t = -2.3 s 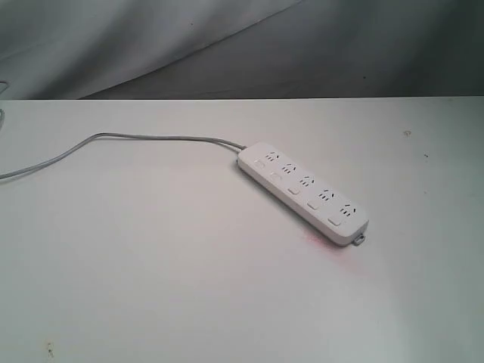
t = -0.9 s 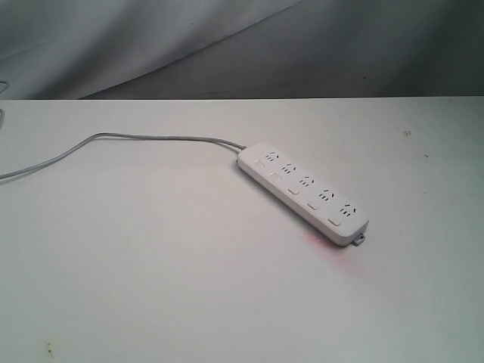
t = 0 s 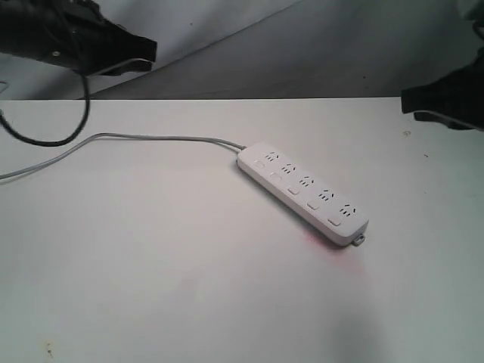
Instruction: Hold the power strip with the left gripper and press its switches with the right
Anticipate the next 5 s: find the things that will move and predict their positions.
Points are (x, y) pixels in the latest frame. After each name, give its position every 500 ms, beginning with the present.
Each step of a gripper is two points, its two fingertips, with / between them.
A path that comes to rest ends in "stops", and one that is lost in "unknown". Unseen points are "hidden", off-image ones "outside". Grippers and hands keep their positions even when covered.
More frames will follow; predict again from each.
robot's left gripper: (196, 69)/(196, 69) (269, 99)/(269, 99) (303, 156)/(303, 156) (301, 172)/(301, 172) stops
robot's right gripper: (420, 110)/(420, 110) (386, 159)/(386, 159) (364, 168)/(364, 168) (343, 186)/(343, 186) (326, 206)/(326, 206) (328, 219)/(328, 219) (333, 218)/(333, 218) (327, 220)/(327, 220) (328, 220)/(328, 220) (327, 211)/(327, 211) (329, 222)/(329, 222)

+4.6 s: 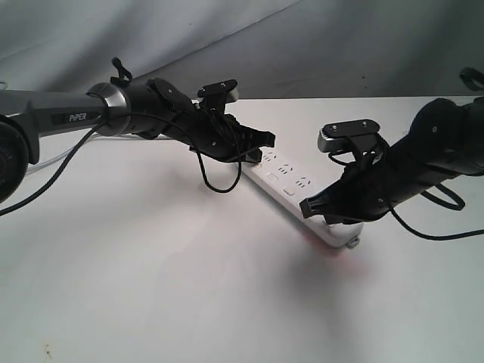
robot's right gripper: (327, 216)/(327, 216) (329, 224)/(329, 224) (328, 225)/(328, 225) (324, 226)/(324, 226) (321, 194)/(321, 194) (319, 199)/(319, 199) (314, 204)/(314, 204) (311, 202)/(311, 202) (309, 197)/(309, 197) (309, 192)/(309, 192) (308, 203)/(308, 203)

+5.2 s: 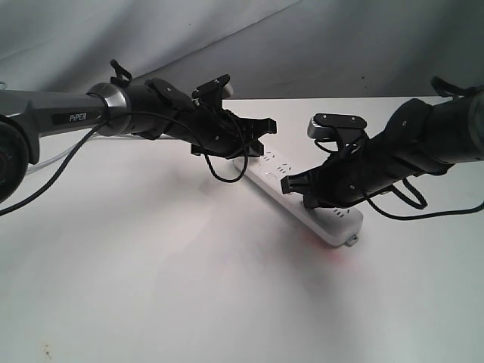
robot's left gripper: (304, 165)/(304, 165) (304, 165)/(304, 165) (304, 165)/(304, 165) (304, 165)/(304, 165) (304, 165)/(304, 165) (304, 165)/(304, 165) (304, 165)/(304, 165) (304, 165)/(304, 165) (304, 165)/(304, 165) (308, 125)/(308, 125) (248, 82)/(248, 82)
robot's right gripper: (307, 206)/(307, 206) (307, 210)/(307, 210) (302, 200)/(302, 200) (281, 184)/(281, 184) (285, 184)/(285, 184) (287, 187)/(287, 187) (292, 195)/(292, 195) (292, 198)/(292, 198) (295, 185)/(295, 185) (322, 72)/(322, 72) (414, 75)/(414, 75)

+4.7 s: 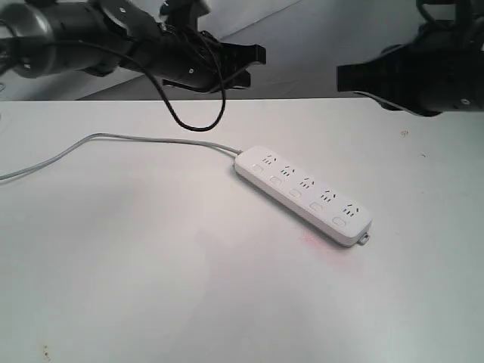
robot's left gripper: (297, 95)/(297, 95) (197, 74)/(197, 74) (71, 126)/(71, 126) outside outside outside outside outside outside outside outside
robot's right gripper: (355, 80)/(355, 80) (460, 92)/(460, 92) outside outside outside outside outside stops

